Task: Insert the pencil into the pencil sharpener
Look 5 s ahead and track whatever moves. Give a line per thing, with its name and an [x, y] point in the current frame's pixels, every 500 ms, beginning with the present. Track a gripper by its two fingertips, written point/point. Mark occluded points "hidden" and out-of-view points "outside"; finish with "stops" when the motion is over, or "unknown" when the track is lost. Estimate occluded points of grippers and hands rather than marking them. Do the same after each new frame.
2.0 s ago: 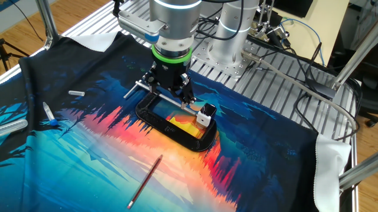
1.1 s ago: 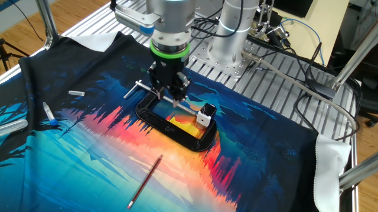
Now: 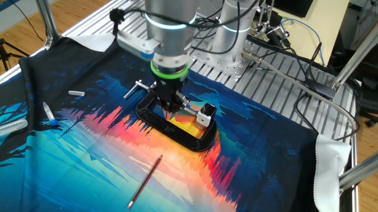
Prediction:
gripper: [169, 116]/[169, 116] [168, 122]/[168, 122] [168, 125]/[168, 125] [167, 128]/[167, 128] [165, 133]/[165, 133] stops

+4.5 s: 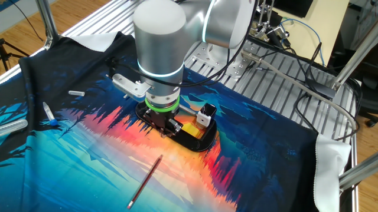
red pencil: [145, 181] [145, 181] [145, 181] [145, 181] [145, 181] [145, 181] [145, 181] [145, 181] [144, 181] [150, 179] [156, 176]
gripper: [164, 135]/[164, 135] [164, 136]/[164, 136] [165, 140]/[165, 140] [166, 150]/[161, 147] [163, 157]/[158, 154] [160, 164]/[155, 161] [158, 168]/[153, 164] [158, 169]/[153, 165] [157, 168]/[156, 167] [162, 167]/[161, 166] [172, 161]/[170, 160]

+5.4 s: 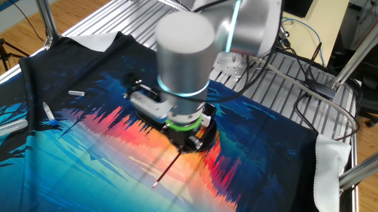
red pencil: [171, 164] [181, 157] [190, 149] [190, 149] [189, 149] [188, 147] [187, 144] [186, 141] stops
gripper: [183, 152]/[181, 151] [195, 143]/[193, 142] [201, 135]/[200, 134] [200, 136]/[199, 135] [198, 136]/[197, 135] [196, 133]/[194, 132] [197, 129]/[196, 128] [196, 129]/[195, 129] [197, 129]/[195, 128] stops

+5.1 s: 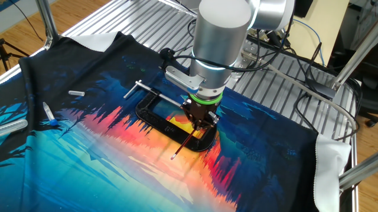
red pencil: [188, 139] [190, 138] [190, 137] [191, 135] stops
gripper: [199, 127]/[197, 126] [200, 126]/[199, 125] [201, 124]/[200, 123] [203, 123]/[201, 122] [203, 122]/[202, 121] [204, 121]/[202, 121] [204, 121]/[202, 121] [208, 123]/[199, 118] [203, 131]/[193, 125] [193, 130]/[187, 126] [176, 129]/[171, 126]

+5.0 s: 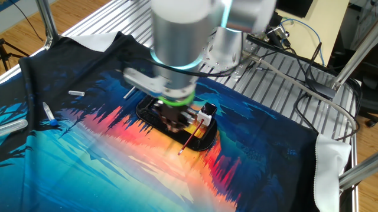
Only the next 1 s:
gripper: [171, 127]/[168, 126] [162, 120]/[162, 120] [162, 118]/[162, 118]

